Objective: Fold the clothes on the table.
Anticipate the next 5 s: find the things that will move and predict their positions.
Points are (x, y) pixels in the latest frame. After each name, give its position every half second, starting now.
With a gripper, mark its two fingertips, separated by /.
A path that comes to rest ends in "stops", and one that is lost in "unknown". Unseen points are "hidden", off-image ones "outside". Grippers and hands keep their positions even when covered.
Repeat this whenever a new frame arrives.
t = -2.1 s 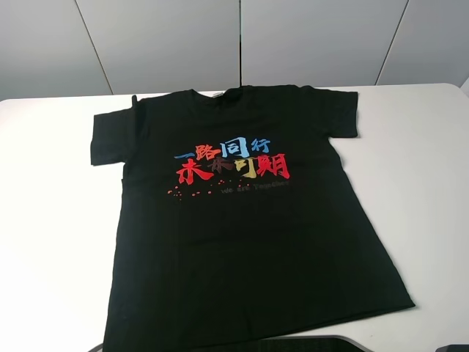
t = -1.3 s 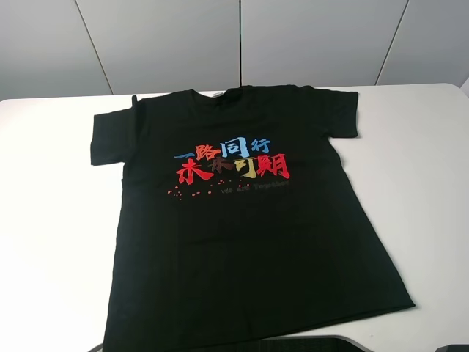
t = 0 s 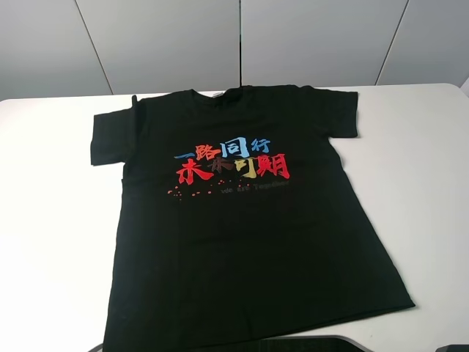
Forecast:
left gripper: outside outside outside outside (68, 131)/(73, 122) (77, 146)/(82, 137) (93, 174)/(100, 166) (98, 180)/(105, 173) (100, 179)/(107, 173) (112, 194)/(122, 191) (119, 187)/(133, 188)
right gripper: outside outside outside outside (410, 117)/(421, 118) (378, 136)/(388, 136) (315, 171)/(323, 172) (307, 169)/(314, 172) (317, 157)/(324, 160) (316, 155)/(327, 158) (320, 160)/(335, 159)

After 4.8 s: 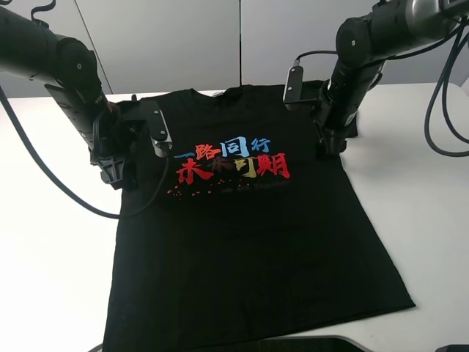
black printed T-shirt: (240, 211) (240, 211) (240, 211) (240, 211) (240, 211) (238, 208) (234, 194) (234, 154) (236, 85) (231, 84) (226, 145)
left gripper: (119, 187)/(133, 188) (120, 188)/(133, 190) (121, 198)/(135, 200) (123, 197)/(136, 199) (125, 197)/(132, 197) (125, 195)/(129, 194) (125, 178)/(129, 177) (121, 132)/(125, 131) (113, 54)/(117, 52) (106, 46)/(112, 44) (97, 127)/(104, 125)
right gripper: (320, 156)/(333, 156) (322, 165)/(338, 164) (323, 170)/(339, 170) (324, 172)/(339, 172) (325, 172)/(337, 172) (328, 170)/(335, 170) (326, 147)/(332, 148) (330, 99)/(336, 100) (343, 34)/(349, 35) (344, 53)/(350, 55) (334, 132)/(340, 135)

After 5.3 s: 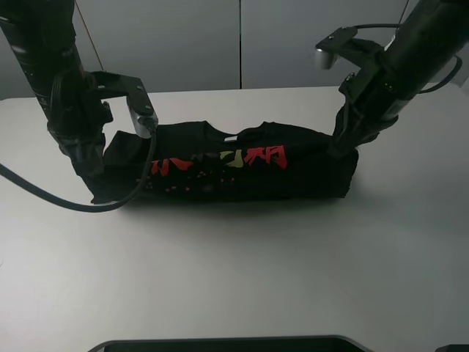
black printed T-shirt: (224, 164) (226, 152) (224, 151) (224, 152) (224, 153) (224, 153) (224, 153) (223, 153) (223, 153) (209, 153) (236, 157)
left gripper: (91, 176)/(97, 174) (108, 145)/(113, 143) (122, 142)/(127, 140) (136, 154)/(142, 151) (137, 159)/(145, 152) (134, 118)/(141, 111) (139, 117)/(143, 111) (142, 118)/(146, 112) stops
right gripper: (331, 155)/(336, 157) (313, 127)/(319, 130) (298, 140)/(304, 142) (295, 147)/(302, 150) (304, 137)/(315, 144) (318, 111)/(335, 111) (331, 125)/(371, 124) (321, 130)/(351, 141) (308, 134)/(326, 156) (299, 141)/(304, 148) (322, 140)/(326, 144)

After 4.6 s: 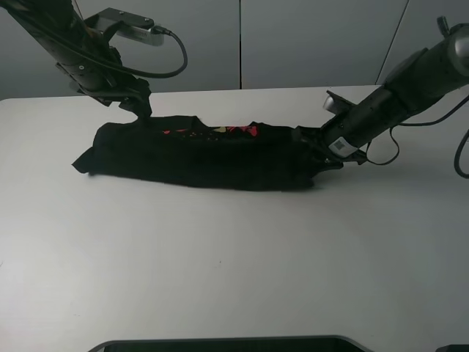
black printed T-shirt: (206, 153) (240, 157) (278, 154) (312, 133) (275, 144) (261, 156) stops
left gripper: (145, 120)/(149, 114) (143, 122)/(147, 116) (140, 122)/(145, 116) (137, 114)/(142, 108) (128, 94)/(133, 88) (116, 56)/(121, 49) (116, 53)/(120, 45) outside outside outside outside
right gripper: (297, 142)/(301, 147) (326, 139)/(330, 144) (357, 118)/(362, 123) (370, 54)/(373, 60) (276, 82)/(280, 87) (225, 138)/(228, 143) (199, 151)/(203, 157) (190, 151)/(195, 158) (173, 147)/(178, 155) (161, 68)/(169, 81) outside

